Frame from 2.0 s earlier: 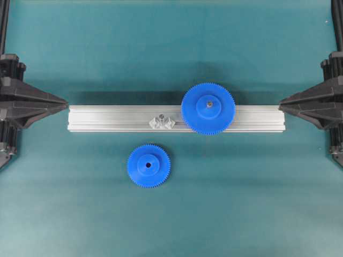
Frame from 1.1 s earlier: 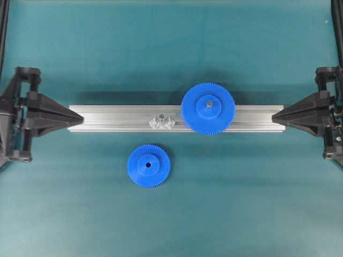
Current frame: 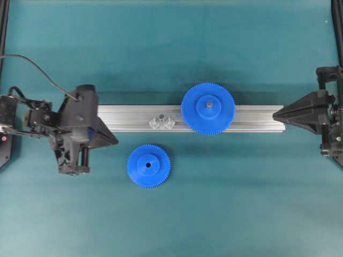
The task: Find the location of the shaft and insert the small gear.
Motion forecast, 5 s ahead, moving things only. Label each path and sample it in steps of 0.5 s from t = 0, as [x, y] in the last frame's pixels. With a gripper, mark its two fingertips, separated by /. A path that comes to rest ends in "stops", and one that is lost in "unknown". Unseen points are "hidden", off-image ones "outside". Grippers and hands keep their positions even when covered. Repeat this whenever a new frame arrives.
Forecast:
left gripper: [118, 140]/[118, 143] [126, 145]/[126, 149] [137, 150]/[135, 159] [147, 151]/[144, 164] [151, 152]/[147, 168] [152, 152]/[149, 170] [152, 152]/[148, 174] [151, 152]/[147, 178] [151, 151]/[147, 181] stops

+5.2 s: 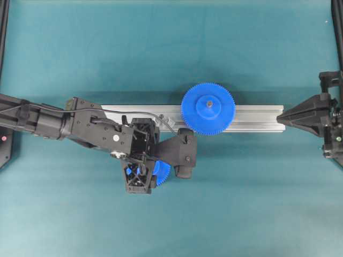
small blue gear: [148, 166] [148, 166] [149, 165] [150, 163] [152, 158] [156, 147] [161, 132] [164, 119] [165, 119] [165, 120] [166, 122]
left gripper: [151, 150]/[147, 182] [150, 154]/[147, 177] [150, 154]/[147, 176] [152, 152]/[148, 174] [154, 147]/[151, 168] [158, 134]/[155, 157] [162, 118]/[159, 141] [165, 105]/[163, 127] [165, 105]/[163, 128] [165, 106]/[164, 128] [166, 108]/[165, 130]

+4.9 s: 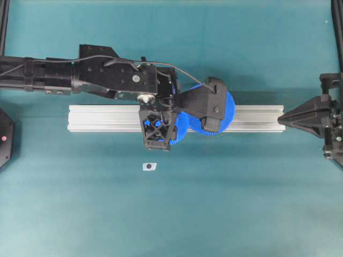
small blue gear: [166, 122] [164, 119] [162, 115] [162, 115] [162, 115] [162, 116] [162, 119] stops
left gripper: [166, 107]/[165, 130] [164, 104]/[163, 127] [162, 100]/[161, 123] [163, 100]/[161, 123] [163, 101]/[161, 123] [163, 101]/[161, 124] [163, 101]/[161, 126] [163, 96]/[162, 122] [164, 96]/[162, 122] [162, 98]/[161, 121] [154, 106]/[153, 120]

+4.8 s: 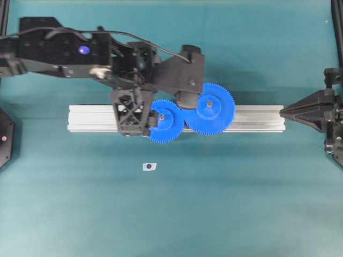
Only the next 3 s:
left gripper: [158, 102]/[156, 120] [148, 111]/[147, 120] [145, 117]/[145, 121] [143, 119]/[143, 122] stops
right gripper: [280, 111]/[280, 115] [280, 112]/[280, 116] [282, 113]/[282, 116] [283, 113]/[283, 116] [283, 113]/[283, 117] [286, 114]/[286, 117] [288, 114]/[288, 117]

